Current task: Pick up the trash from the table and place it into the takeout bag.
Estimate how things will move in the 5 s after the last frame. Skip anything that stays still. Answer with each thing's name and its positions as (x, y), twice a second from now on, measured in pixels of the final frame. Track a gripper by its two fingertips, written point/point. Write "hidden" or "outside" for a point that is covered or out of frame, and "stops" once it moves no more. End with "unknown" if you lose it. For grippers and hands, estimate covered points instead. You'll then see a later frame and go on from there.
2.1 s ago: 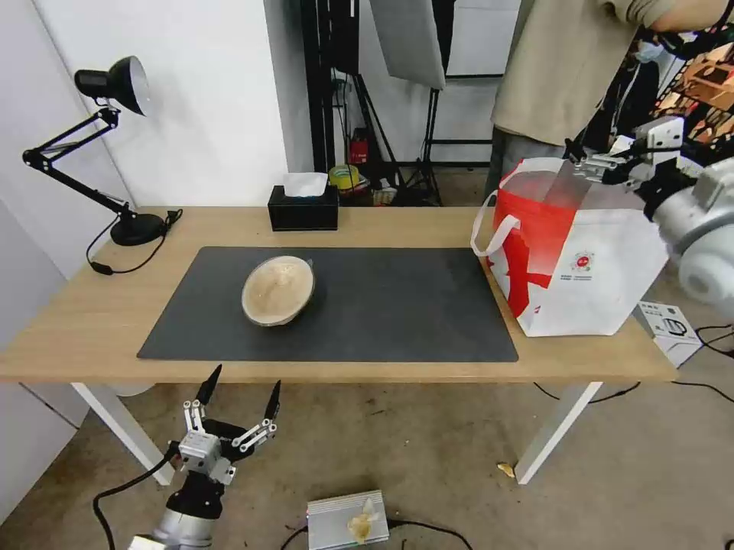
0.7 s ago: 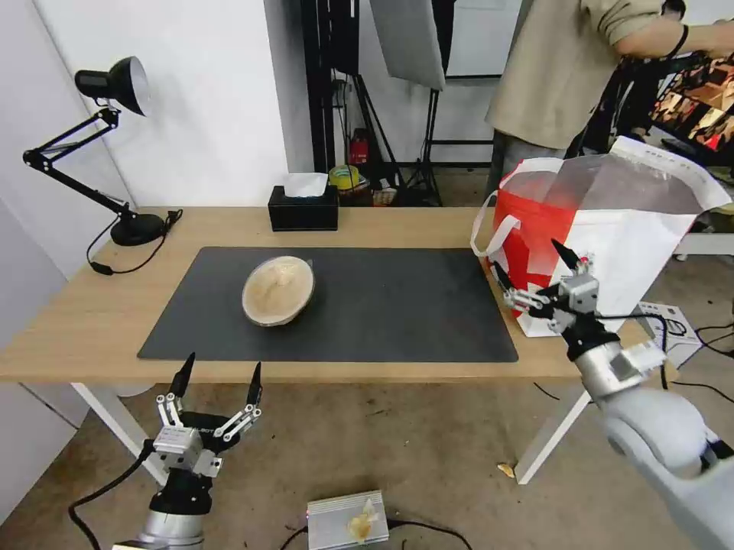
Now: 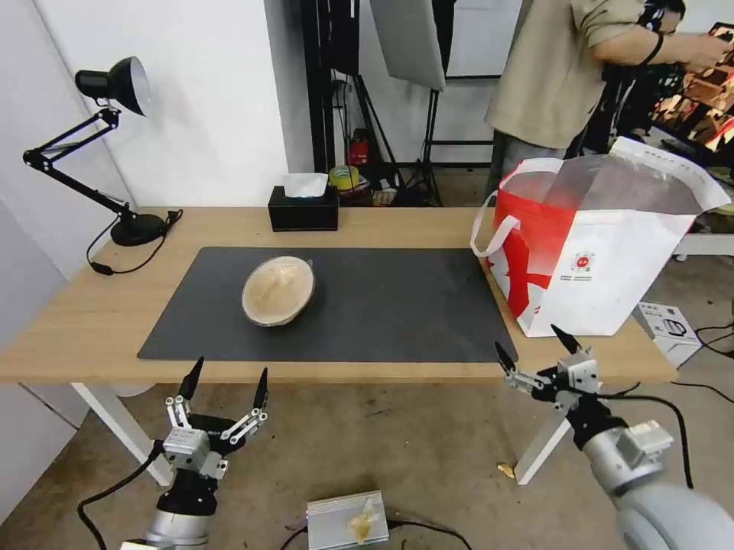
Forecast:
robot's left gripper: (200, 362)/(266, 372) (211, 363)/(276, 374) (220, 368)/(284, 379) (227, 370)/(288, 382) (231, 355)/(289, 371) (243, 326)/(295, 345) (249, 306)/(296, 331) (253, 288)/(295, 319) (263, 293)/(303, 325) (272, 297)/(307, 330) (267, 302)/(299, 336)
robot's right gripper: (554, 329)/(498, 345) (553, 357)/(495, 371) (539, 356)/(481, 373) (533, 356)/(476, 375) stops

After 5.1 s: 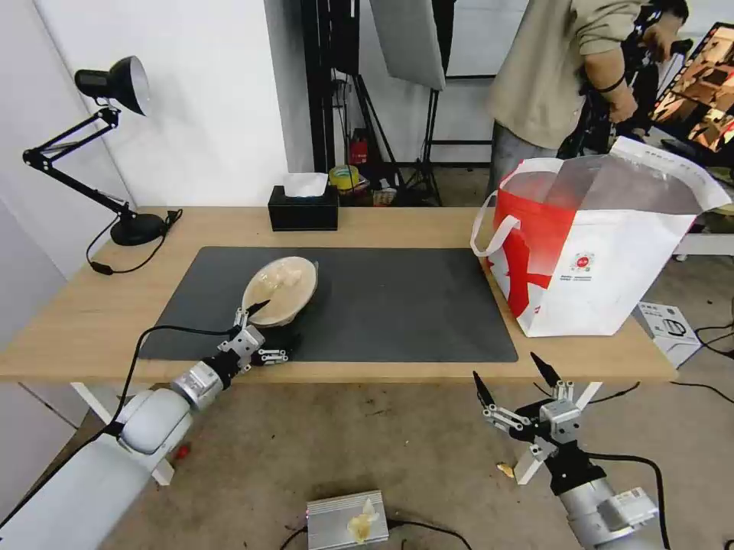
beige lidded paper bowl: (280, 291) (282, 293) (281, 290) (275, 284) (260, 277) (259, 274) (260, 258) (262, 209) (302, 149) (355, 112) (410, 93)
robot's left gripper: (266, 302)/(299, 336) (256, 293)/(289, 328) (252, 285)/(284, 320) (259, 287)/(279, 307) (268, 301)/(269, 302) (261, 301)/(262, 301) (264, 284)/(264, 284) (259, 237)/(259, 237) (302, 175)/(302, 176) (358, 137)/(358, 137) (405, 130)/(405, 130)

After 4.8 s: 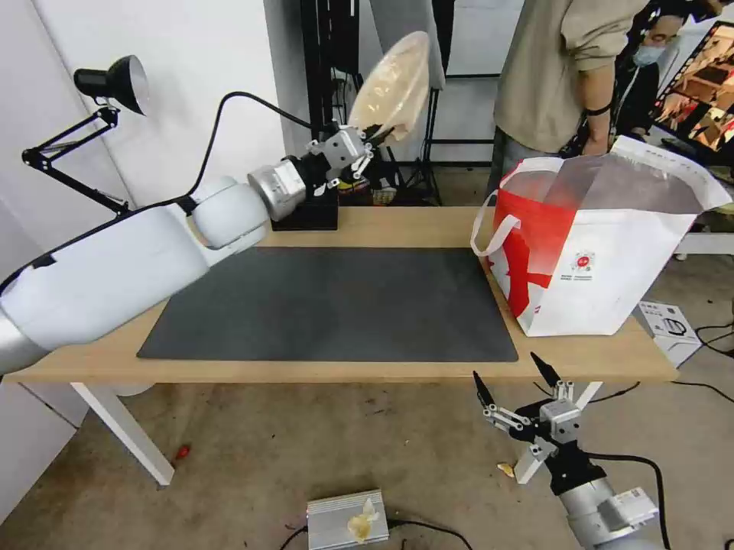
beige lidded paper bowl: (390, 92) (440, 95) (488, 108) (536, 120) (566, 133) (555, 165) (549, 176) (548, 181) stops
robot's left gripper: (390, 127)/(390, 127) (430, 133)/(431, 134) (488, 144)/(488, 145) (525, 160)/(525, 161) (554, 174)/(554, 174) (538, 192)/(538, 193) (525, 224)/(524, 224) (526, 220)/(526, 221) (539, 199)/(538, 204) (549, 191)/(543, 208) (554, 183)/(542, 217)

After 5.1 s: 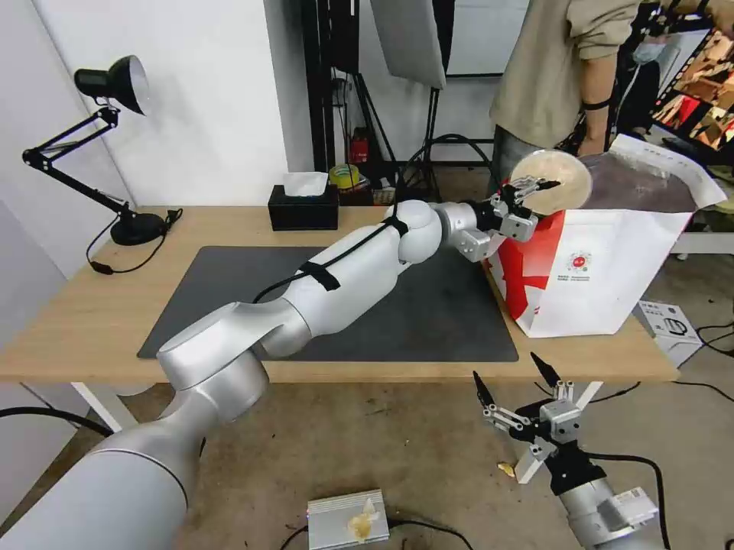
beige lidded paper bowl: (550, 183) (556, 183) (563, 180) (568, 181) hidden hidden hidden hidden hidden hidden hidden
robot's left gripper: (555, 180)/(541, 218) (560, 169)/(543, 221) (568, 146)/(553, 200) (569, 126)/(558, 183) (586, 159)/(573, 215) (595, 164)/(583, 221) (598, 121)/(591, 184) (590, 78)/(596, 147) (494, 53)/(535, 101) (399, 106)/(447, 130) (345, 142)/(394, 159)

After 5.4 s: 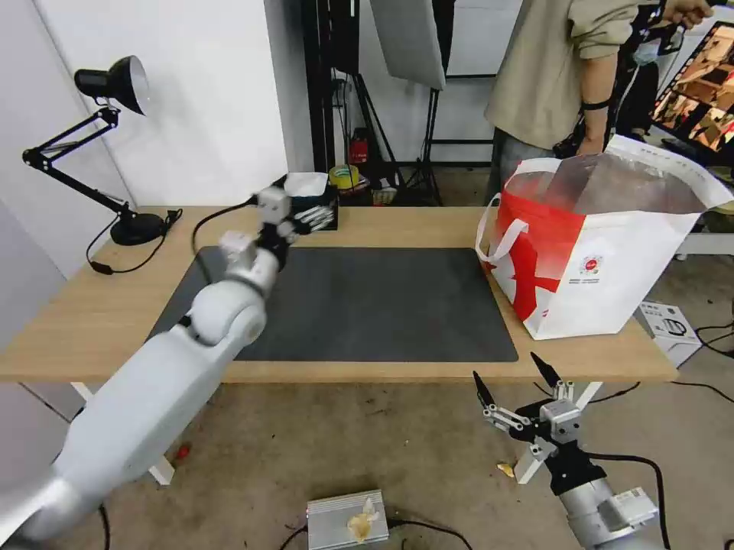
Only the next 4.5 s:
robot's left gripper: (281, 179)/(331, 191) (240, 215)/(292, 224) (227, 248)/(282, 257) (218, 266)/(277, 273) (208, 298)/(270, 305) (211, 326)/(274, 334) (205, 349)/(269, 356) (200, 357)/(265, 364) (197, 362)/(262, 369) (204, 364)/(268, 376)

